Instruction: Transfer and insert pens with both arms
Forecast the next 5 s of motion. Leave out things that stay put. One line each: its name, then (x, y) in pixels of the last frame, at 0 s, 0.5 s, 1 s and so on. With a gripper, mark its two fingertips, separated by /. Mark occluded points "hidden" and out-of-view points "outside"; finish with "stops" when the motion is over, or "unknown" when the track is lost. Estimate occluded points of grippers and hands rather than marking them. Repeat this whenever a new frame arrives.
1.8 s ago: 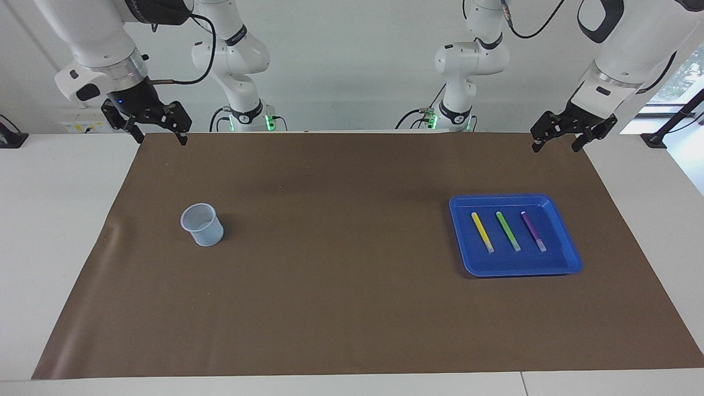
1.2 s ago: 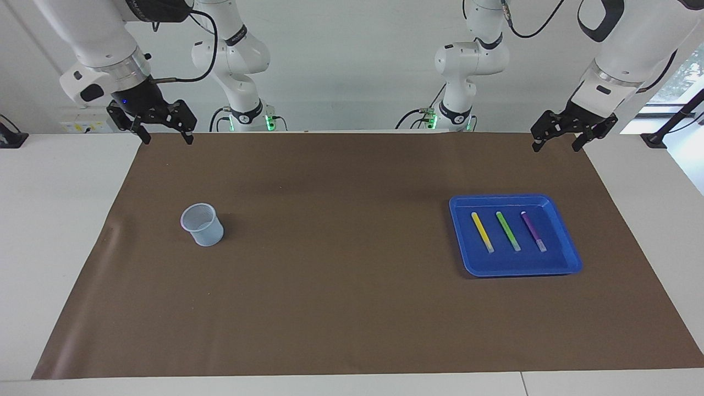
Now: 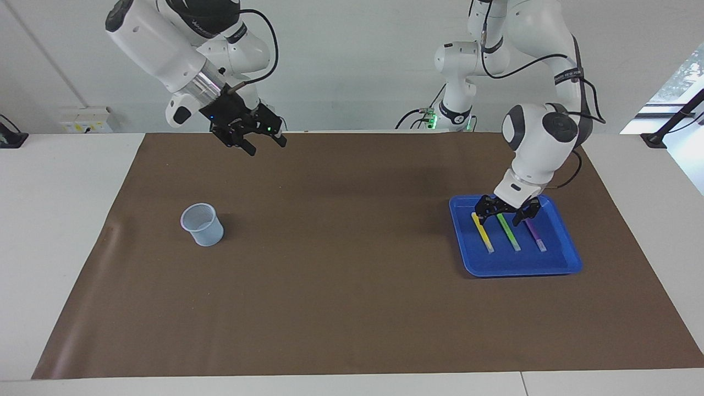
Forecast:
yellow pen: (482, 232) (482, 232) (482, 232) (485, 229) (492, 208) (457, 195) (421, 183) (389, 171) (375, 166) stops
robot's left gripper: (482, 223)/(513, 224) (474, 235)/(499, 235) (481, 236)/(487, 236) (486, 233)/(491, 232) (491, 210)/(495, 207) (442, 198)/(444, 194) (404, 183)/(405, 178) (382, 175)/(383, 171) (375, 172)/(376, 168) stops
robot's right gripper: (254, 153)/(283, 144) (283, 149)/(308, 140) (298, 142)/(323, 133) (299, 142)/(324, 134) (314, 142)/(337, 132) (332, 144)/(353, 133) (345, 151)/(361, 138) (347, 161)/(362, 150) (351, 161)/(363, 152) (358, 159)/(362, 156) (359, 158)/(362, 156)

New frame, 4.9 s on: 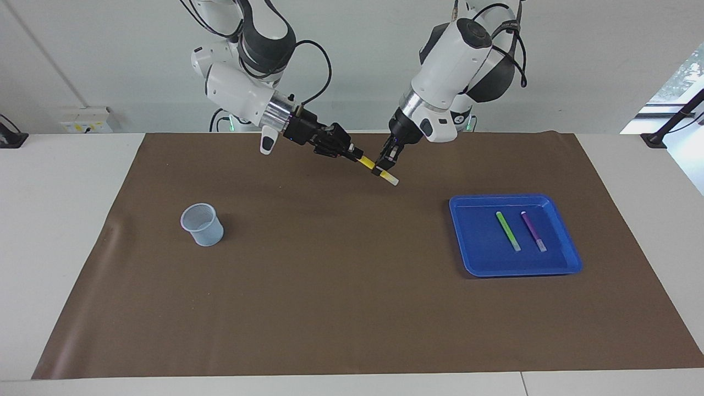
yellow pen: (373, 167) (352, 169) (268, 174) (195, 185) (189, 197) (195, 208) (202, 216) stops
green pen: (508, 231) (508, 231) (508, 231) (508, 231) (508, 231) (507, 230) (505, 228) (493, 220) (438, 207) (388, 204) (349, 193)
robot's left gripper: (375, 174)/(377, 169) (396, 188)/(409, 171) (443, 203)/(467, 196) (490, 217)/(517, 215) (502, 234)/(529, 234) (504, 237)/(517, 237) (503, 235)/(508, 234) (492, 219)/(496, 217) (440, 216)/(442, 212) (379, 209)/(380, 205) (352, 200)/(353, 196)
robot's right gripper: (359, 158)/(362, 156) (343, 160)/(347, 157) (246, 164)/(252, 160) (184, 175)/(191, 172) (177, 190)/(185, 187) (186, 202)/(192, 199) (182, 206)/(203, 198) (194, 192)/(226, 177) (246, 174)/(269, 160) (295, 175)/(313, 164) (318, 182)/(334, 174)

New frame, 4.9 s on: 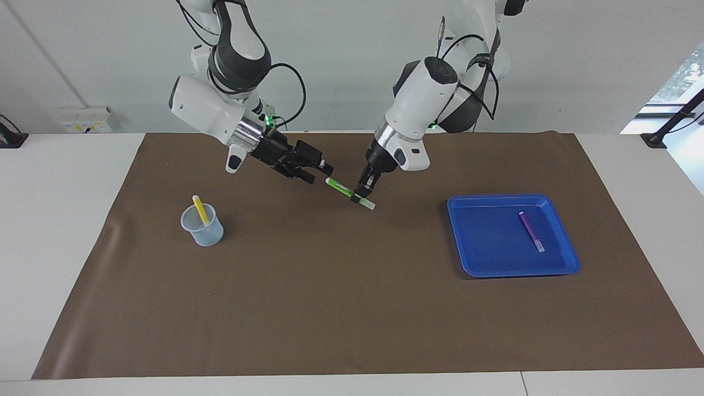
green pen: (350, 194) (345, 192) (343, 191) (341, 191) (328, 191) (292, 188) (218, 190) (188, 204) (191, 211) (196, 217) (196, 217)
purple pen: (531, 231) (531, 231) (531, 231) (531, 231) (531, 231) (531, 231) (531, 231) (531, 231) (531, 231) (530, 224) (528, 210)
robot's left gripper: (355, 201)/(356, 197) (348, 198)/(349, 194) (345, 197)/(347, 194) (346, 199)/(348, 195) (351, 207)/(358, 196) (409, 228)/(430, 215) (479, 229)/(506, 227) (522, 234)/(551, 232) (523, 240)/(544, 238) (528, 238)/(533, 237) (531, 218)/(536, 216)
robot's right gripper: (314, 181)/(331, 173) (321, 184)/(335, 178) (324, 183)/(338, 177) (330, 181)/(334, 180) (329, 180)/(332, 179) (269, 177)/(274, 174) (180, 178)/(188, 176) (178, 193)/(185, 191) (174, 200)/(191, 195) (195, 184)/(227, 169) (273, 163)/(296, 150)

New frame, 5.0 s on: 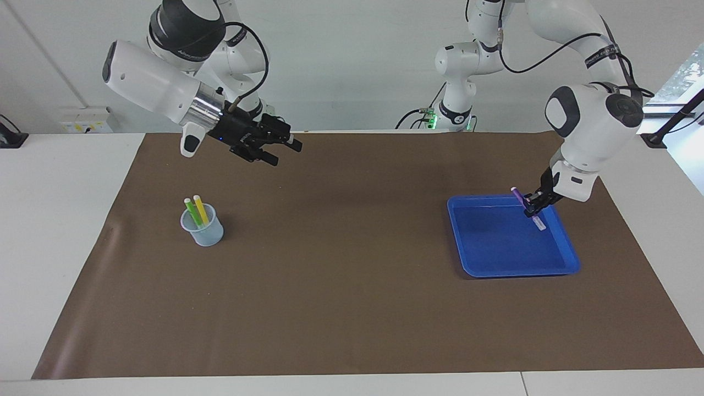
purple pen: (528, 209) (477, 205) (411, 196) (395, 193) (382, 189) (373, 187) (374, 186) (343, 185) (267, 184) (209, 195) (196, 221)
robot's left gripper: (529, 216)/(533, 215) (473, 211)/(476, 208) (416, 203)/(417, 200) (384, 197)/(386, 194) (375, 193)/(377, 190) (377, 194)/(379, 190) (374, 193)/(381, 184) (417, 187)/(439, 175) (489, 187)/(516, 182) (542, 173)/(572, 171) (550, 159)/(584, 157)
robot's right gripper: (277, 162)/(300, 149) (323, 173)/(339, 164) (345, 176)/(358, 168) (355, 173)/(368, 166) (357, 176)/(367, 171) (360, 177)/(364, 176) (361, 177)/(364, 175) (321, 180)/(326, 177) (205, 174)/(213, 171) (178, 192)/(186, 190) (175, 196)/(190, 191)

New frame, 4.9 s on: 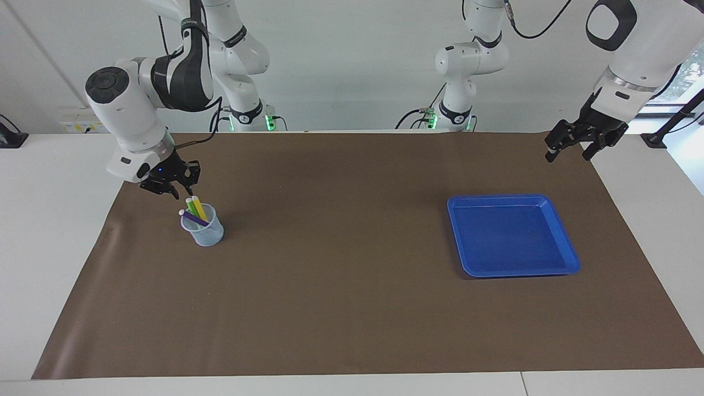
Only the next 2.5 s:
robot's left gripper: (551, 161)/(586, 159) (546, 156)/(582, 155) (536, 154)/(572, 154) stops
robot's right gripper: (179, 197)/(189, 194) (143, 164)/(184, 155) (132, 138)/(175, 132) (135, 137)/(178, 134) (137, 139)/(179, 137) (131, 138)/(173, 137)

